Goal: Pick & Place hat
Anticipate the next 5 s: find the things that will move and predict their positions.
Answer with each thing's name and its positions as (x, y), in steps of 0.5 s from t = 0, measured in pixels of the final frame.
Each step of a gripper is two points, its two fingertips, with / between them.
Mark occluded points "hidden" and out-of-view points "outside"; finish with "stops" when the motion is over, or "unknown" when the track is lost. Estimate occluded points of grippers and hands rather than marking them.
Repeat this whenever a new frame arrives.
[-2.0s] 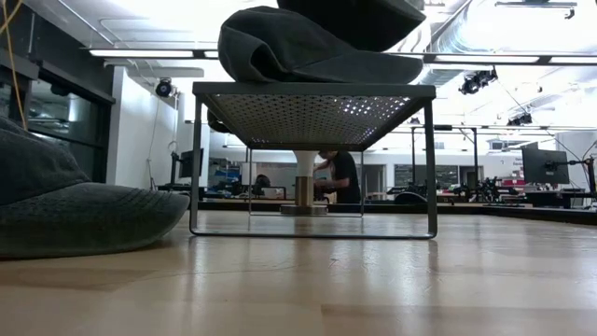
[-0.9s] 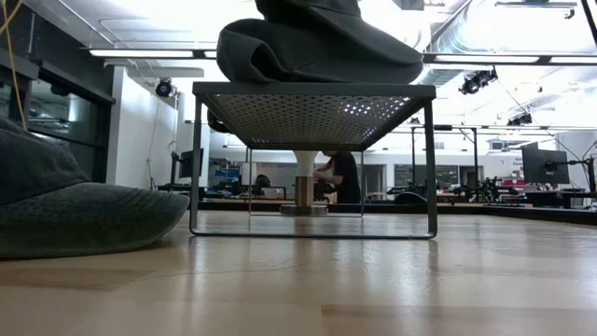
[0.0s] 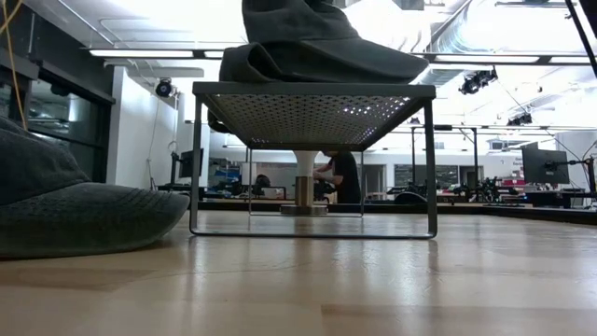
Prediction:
dark green baseball cap: (322, 34) (311, 35) stops
robot's left gripper: outside outside outside outside outside outside outside outside (179, 1)/outside (110, 8)/outside outside
robot's right gripper: (293, 10)/(293, 10) (277, 25)/(277, 25) (279, 31)/(278, 33) (285, 17)/(279, 32) outside outside outside outside/(411, 16) (455, 11)/(448, 28) (474, 19)/(466, 35) (490, 43)/(480, 60)

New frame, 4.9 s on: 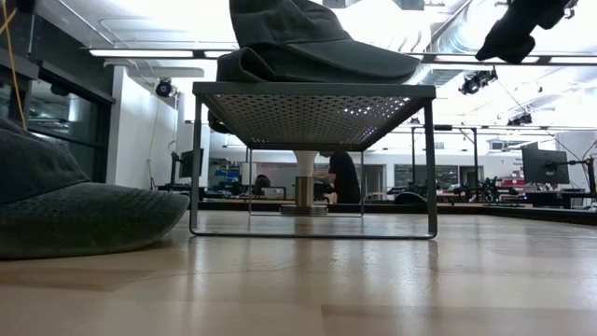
dark green baseball cap: (51, 196) (51, 196) (51, 196) (50, 198) (41, 203) (27, 207) (45, 203) (45, 181) (51, 117) (54, 56) (149, 16)
robot's left gripper: (21, 12)/outside outside outside outside outside outside outside outside outside outside outside
robot's right gripper: (486, 41)/(477, 57) (498, 47)/(487, 66) (498, 40)/(486, 60) stops

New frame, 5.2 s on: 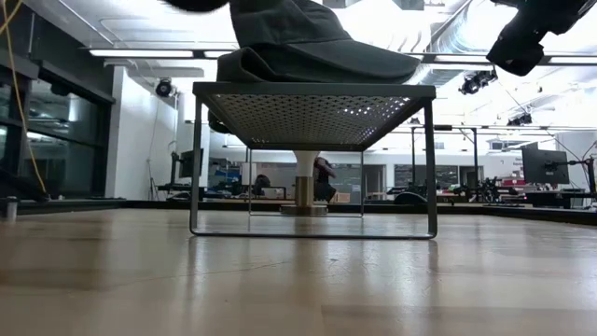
robot's right gripper: (500, 38)/(488, 59) (500, 38)/(487, 59) (500, 38)/(487, 58) (499, 39)/(487, 59) (473, 0)/(461, 23) outside outside outside outside outside outside

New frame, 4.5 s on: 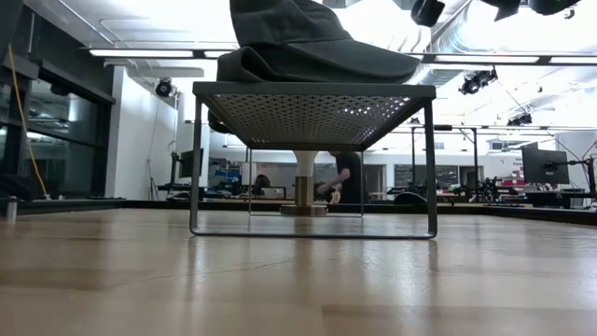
dark green baseball cap: hidden hidden hidden hidden hidden (325, 19) (315, 73) hidden hidden hidden hidden
robot's right gripper: outside outside outside outside outside (370, 16)/(369, 17) (352, 50)/(352, 51) (356, 73)/(357, 74) (357, 71)/(357, 80) (360, 62)/(361, 86) (363, 59)/(363, 83)

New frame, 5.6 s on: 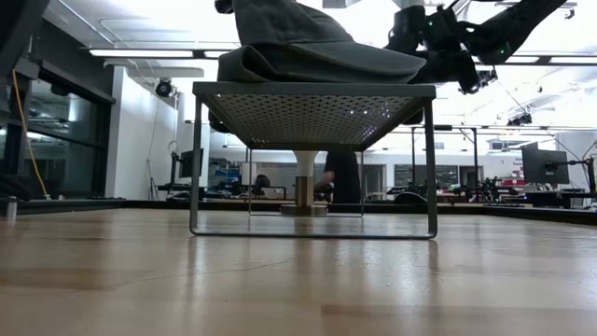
robot's left gripper: (270, 33)/(294, 17) (273, 51)/(298, 36) (283, 58)/(304, 44) (289, 54)/(290, 53) (279, 40)/(279, 40) (286, 34)/(286, 34) (300, 43)/(300, 43) (315, 36)/(315, 36) (311, 39)/(311, 39) (315, 44)/(315, 44) (308, 39)/(312, 36)
robot's right gripper: (362, 58)/(362, 82) (362, 52)/(360, 76) (363, 50)/(361, 74) (364, 47)/(362, 71) (374, 33)/(371, 57) (384, 16)/(379, 34) (372, 30)/(371, 32) (367, 56)/(367, 56) (349, 62)/(349, 62) (339, 89)/(339, 89) (342, 98)/(342, 98)

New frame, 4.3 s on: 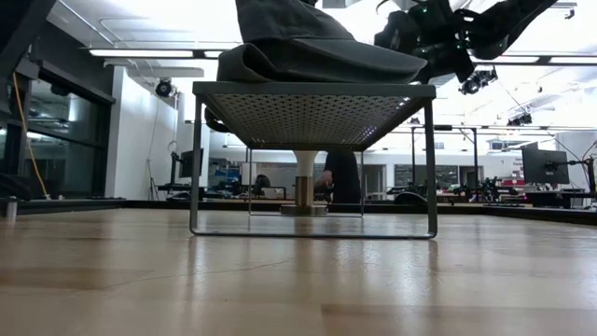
robot's left gripper: (316, 42)/(316, 42) (313, 44)/(315, 42) (292, 22)/(296, 18) (281, 12)/(284, 8) (274, 9)/(277, 6) outside outside outside outside (171, 30)/(171, 24) (152, 57)/(152, 52)
robot's right gripper: (341, 80)/(341, 80) (340, 94)/(340, 94) (344, 103)/(344, 103) (344, 102)/(344, 102) (352, 76)/(352, 76) (386, 14)/(386, 14) outside (427, 23)/(427, 23) (420, 34)/(420, 34) (436, 48)/(436, 48) (443, 74)/(443, 74)

